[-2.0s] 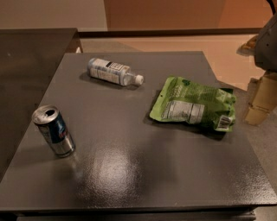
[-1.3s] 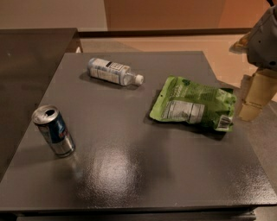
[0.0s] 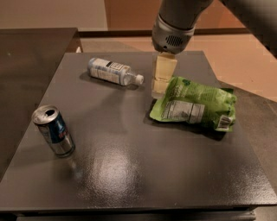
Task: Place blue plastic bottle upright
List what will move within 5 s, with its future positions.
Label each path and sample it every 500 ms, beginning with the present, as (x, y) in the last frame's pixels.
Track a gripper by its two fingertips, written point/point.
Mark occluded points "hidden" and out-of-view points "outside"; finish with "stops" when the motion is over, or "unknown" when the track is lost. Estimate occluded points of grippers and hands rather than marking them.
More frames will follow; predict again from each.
clear plastic bottle with blue-white label: (114, 72) (114, 72) (114, 72) (114, 72) (114, 72) (114, 72) (114, 72) (112, 71) (110, 62) (109, 51) (109, 46)
robot gripper: (158, 97)/(154, 47) (139, 90)/(140, 46) (124, 85)/(130, 44) (116, 85)/(125, 47) (113, 88)/(123, 52) (113, 90)/(123, 57) (116, 86)/(122, 70) (115, 82)/(120, 69) (118, 72)/(121, 60) (122, 62)/(120, 47) (126, 56)/(116, 37)

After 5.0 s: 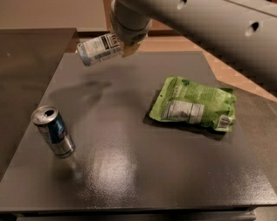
clear plastic bottle with blue-white label: (109, 46) (110, 48) (110, 48) (108, 46) (101, 42) (102, 36) (104, 30) (110, 28) (112, 33) (113, 39) (114, 41)
robot gripper: (126, 56)/(116, 37) (127, 56)/(111, 34) (124, 51)/(108, 32) (119, 44)/(104, 30) (113, 38)/(98, 26) (111, 27)/(96, 21) (111, 16)/(96, 18) (113, 17)/(98, 21) (114, 22)/(99, 27) (116, 29)/(99, 35) (117, 33)/(100, 39)

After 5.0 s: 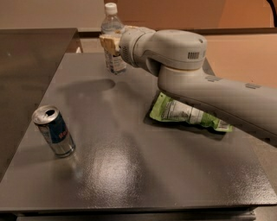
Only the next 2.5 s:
clear plastic bottle with blue-white label: (114, 41) (112, 49) (111, 60) (111, 60) (111, 60) (113, 58)
robot gripper: (117, 33)/(100, 39) (116, 40)/(99, 48) (116, 49)/(98, 59) (116, 50)/(98, 60) (116, 50)/(98, 60) (134, 46)/(87, 69)

